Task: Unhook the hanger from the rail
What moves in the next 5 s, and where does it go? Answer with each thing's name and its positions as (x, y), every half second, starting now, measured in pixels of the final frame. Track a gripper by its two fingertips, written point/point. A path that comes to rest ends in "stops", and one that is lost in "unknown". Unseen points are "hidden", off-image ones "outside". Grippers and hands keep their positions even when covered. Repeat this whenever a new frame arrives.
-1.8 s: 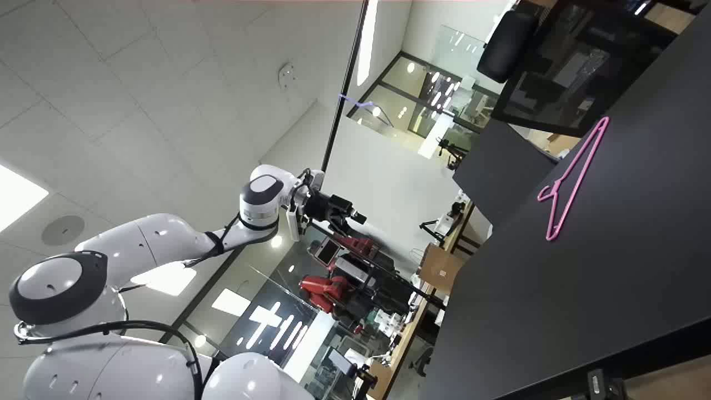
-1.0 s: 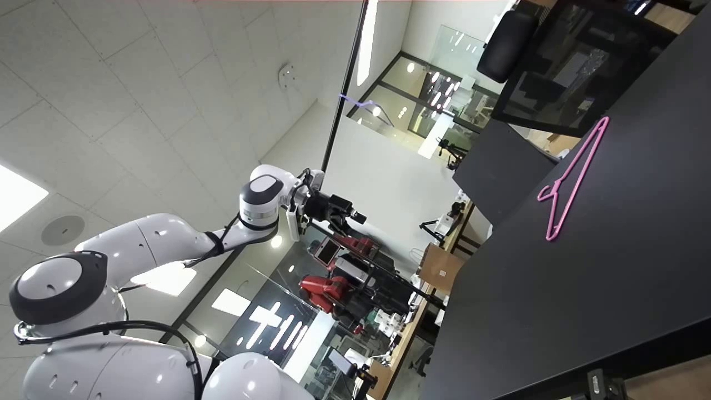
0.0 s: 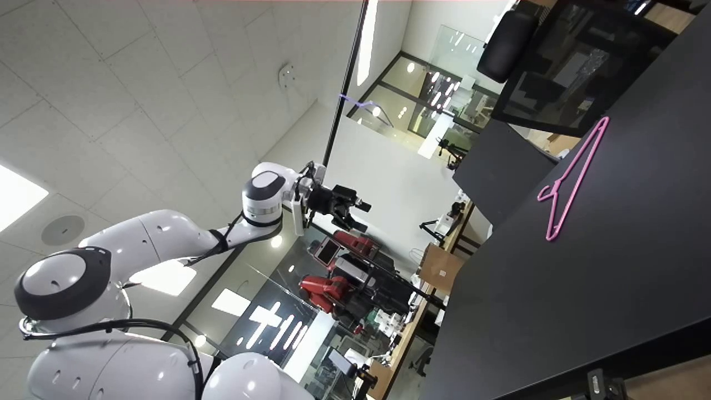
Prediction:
gripper: (369, 209)/(366, 229) (385, 146)/(380, 175) (368, 94)/(366, 126) (361, 103)/(352, 131) (363, 103)/(354, 130) (363, 103)/(354, 129) (367, 103)/(361, 128) (365, 93)/(362, 118) (364, 101)/(361, 115) (362, 106)/(362, 108) (359, 106)/(359, 107)

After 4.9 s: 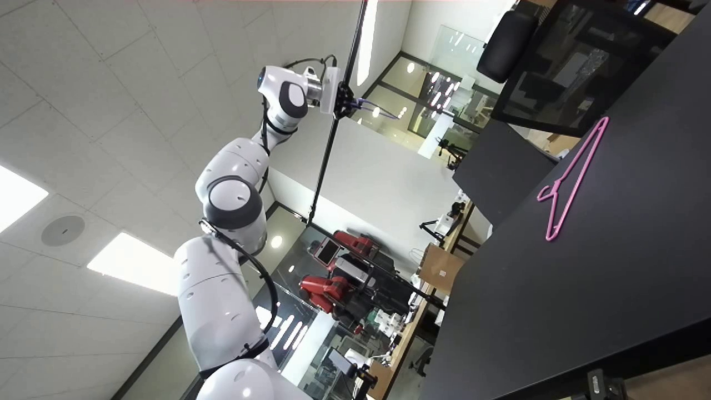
purple clothes hanger: (370, 108) (367, 107) (364, 106) (361, 105) (356, 105) (345, 116) (343, 138) (363, 160) (368, 163) (389, 178) (417, 199)
gripper: (360, 106)/(360, 107) (356, 106)/(356, 107) (351, 104)/(351, 105) (348, 103)/(348, 104) (340, 100)/(340, 102) (331, 109)/(331, 111) (331, 138)/(330, 140) (354, 160)/(353, 162) (358, 162)/(357, 163) (359, 162)/(358, 163) (390, 171)/(389, 172)

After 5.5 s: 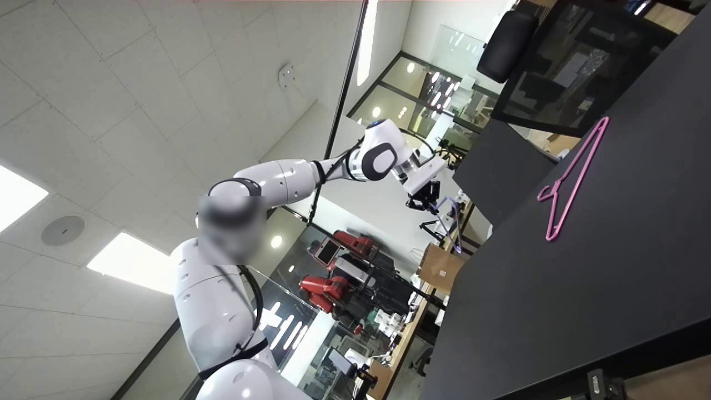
purple clothes hanger: (448, 221) (448, 220) (464, 217) (484, 223) (493, 222) (499, 219) (500, 218) (503, 216) (503, 210) (508, 225) (509, 226)
gripper: (437, 213)/(435, 214) (436, 212)/(435, 213) (450, 208)/(449, 209) (471, 214)/(470, 215) (476, 203)/(475, 205) (482, 206)/(481, 207) (482, 206)/(481, 207) (484, 203)/(483, 205) (482, 199)/(481, 201) (488, 217)/(487, 219) (488, 220)/(484, 231)

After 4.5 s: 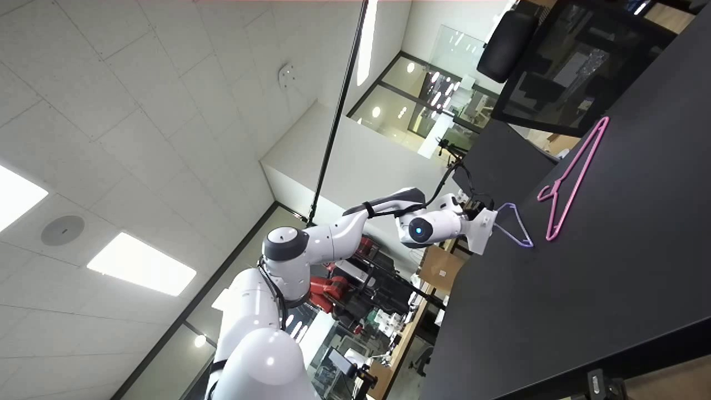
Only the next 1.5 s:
gripper: (487, 218)/(487, 219) (488, 220)/(483, 232) (475, 213)/(467, 235) (461, 219)/(450, 240)

